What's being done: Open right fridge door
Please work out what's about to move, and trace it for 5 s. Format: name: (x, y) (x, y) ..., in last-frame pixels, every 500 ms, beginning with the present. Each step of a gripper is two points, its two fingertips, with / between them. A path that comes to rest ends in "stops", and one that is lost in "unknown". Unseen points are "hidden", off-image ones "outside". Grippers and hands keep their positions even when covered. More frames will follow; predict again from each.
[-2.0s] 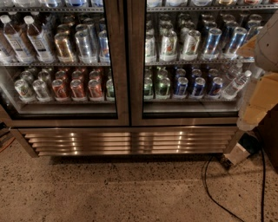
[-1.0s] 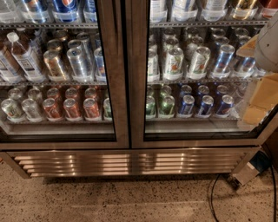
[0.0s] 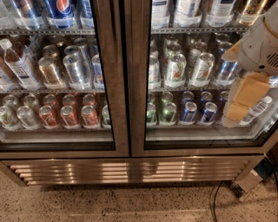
robot gripper: (222, 57)/(227, 125) (199, 76)/(206, 144) (177, 94)/(185, 163) (161, 104)/(174, 173) (158, 99)/(182, 167) (156, 93)/(189, 160) (155, 93)/(187, 160) (155, 96)/(179, 164) (156, 100)/(169, 168) (156, 98)/(168, 163) (152, 85)/(161, 160)

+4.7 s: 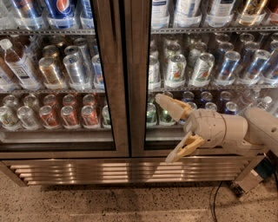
steel-framed glass fridge door: (202, 77) (202, 77) (202, 77) (202, 77) (202, 77) (202, 77) (208, 81) (213, 87) (209, 92) (216, 97) (216, 97)
robot gripper: (157, 97)/(167, 161) (149, 79)/(158, 159) (141, 61)/(148, 157) (138, 49)/(139, 151) (146, 46)/(129, 137) (143, 45)/(125, 139) (146, 46)/(128, 136) (150, 47)/(132, 133) (149, 48)/(132, 133) (158, 49)/(133, 126) (158, 49)/(129, 116)

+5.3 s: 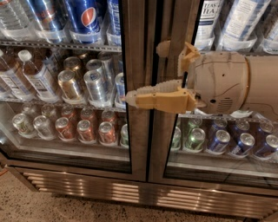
steel-framed glass fridge door: (216, 97) (208, 89) (195, 82) (174, 81) (137, 85) (113, 87) (112, 87) (107, 87) stops
robot gripper: (158, 49)/(126, 98) (144, 53)/(131, 82) (129, 72)/(129, 79) (128, 77)/(127, 85) (128, 81)/(127, 87) (128, 84)/(127, 89) (126, 88)/(126, 91) (124, 105)/(123, 108) (117, 114)/(117, 118) (113, 121)/(113, 125) (115, 124)/(114, 129)

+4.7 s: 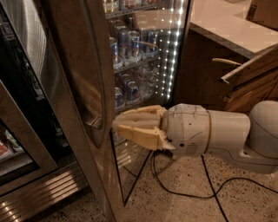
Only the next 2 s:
steel-framed glass fridge door: (104, 87) (108, 87) (163, 91) (216, 92) (215, 83)
robot gripper: (113, 122)/(113, 126) (116, 126)/(115, 130) (173, 111)/(172, 116) (227, 95)/(225, 100) (222, 92)/(220, 97)

